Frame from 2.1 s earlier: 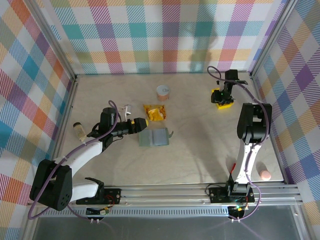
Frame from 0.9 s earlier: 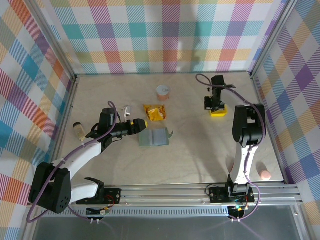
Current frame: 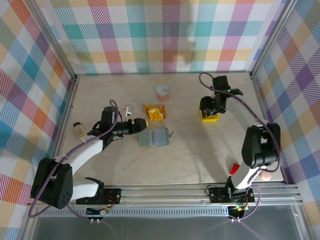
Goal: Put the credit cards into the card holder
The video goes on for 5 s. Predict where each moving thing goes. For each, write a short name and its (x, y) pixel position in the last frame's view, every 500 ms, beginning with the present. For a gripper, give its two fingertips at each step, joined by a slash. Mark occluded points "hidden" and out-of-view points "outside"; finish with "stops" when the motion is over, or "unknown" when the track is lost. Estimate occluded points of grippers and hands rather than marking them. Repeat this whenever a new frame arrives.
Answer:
black VIP credit card: (206, 110) (206, 110) (206, 110) (207, 110) (209, 110) (209, 109) (210, 109) (205, 105) (199, 101) (190, 103) (181, 105)
robot's left gripper: (141, 125)/(147, 124) (142, 123)/(149, 122) (143, 123)/(149, 122) (143, 123)/(149, 122) (143, 123)/(149, 122) (143, 123)/(149, 122) (143, 123)/(149, 122) (144, 120)/(149, 118) (155, 113)/(155, 111) (162, 113)/(162, 112) (166, 114)/(166, 113)
robot's right gripper: (204, 108)/(216, 109) (207, 110)/(219, 109) (207, 111)/(218, 109) (210, 110)/(219, 108) (212, 109)/(216, 108) (213, 108)/(213, 108) (211, 105)/(211, 105) (213, 102)/(213, 102) (207, 101)/(207, 101) (194, 104)/(195, 104) (187, 106)/(188, 106)

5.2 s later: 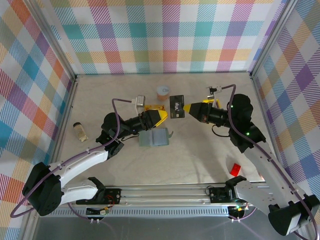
black VIP credit card: (177, 106) (172, 108) (169, 109) (169, 109) (169, 110) (170, 111) (167, 125) (161, 130) (155, 135) stops
robot's left gripper: (167, 114)/(167, 113) (168, 116)/(169, 116) (165, 115)/(165, 115) (165, 116)/(165, 116) (166, 117)/(166, 117) (153, 116)/(155, 114) (144, 129)/(148, 124) (141, 136)/(147, 132) (141, 138)/(148, 135) (142, 137)/(145, 136) (141, 138)/(142, 138)
robot's right gripper: (184, 107)/(184, 107) (180, 110)/(180, 110) (178, 110)/(180, 111) (177, 111)/(179, 112) (174, 114)/(175, 115) (174, 115)/(174, 115) (171, 128)/(171, 128) (162, 134)/(162, 134) (159, 137)/(159, 137) stops

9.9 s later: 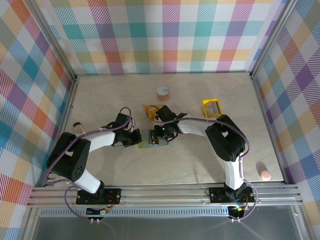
robot's right gripper: (156, 137)/(157, 137) (154, 138)/(156, 137) (154, 138)/(155, 138) (155, 138)/(155, 138) (155, 139)/(156, 139) (156, 140)/(156, 140) (152, 139)/(153, 138) (155, 137)/(159, 136) (153, 131)/(157, 131) (152, 131)/(154, 132) (152, 133)/(153, 133)

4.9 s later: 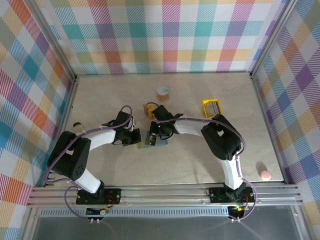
robot's right gripper: (152, 133)/(153, 133) (149, 133)/(149, 133) (149, 130)/(153, 130) (155, 133)/(160, 133) (150, 134)/(156, 134) (149, 136)/(155, 136) (148, 137)/(154, 136) (146, 138)/(151, 137) (145, 138)/(151, 137) (157, 136)/(164, 136) (155, 136)/(162, 136)

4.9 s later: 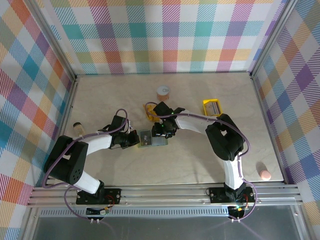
robot's right gripper: (156, 136)/(163, 136) (153, 136)/(160, 136) (150, 136)/(156, 136) (148, 136)/(153, 136) (144, 134)/(149, 135) (144, 133)/(149, 134) (153, 132)/(162, 133) (154, 135)/(163, 135) (150, 134)/(158, 135) (149, 133)/(157, 134) (153, 133)/(162, 133)

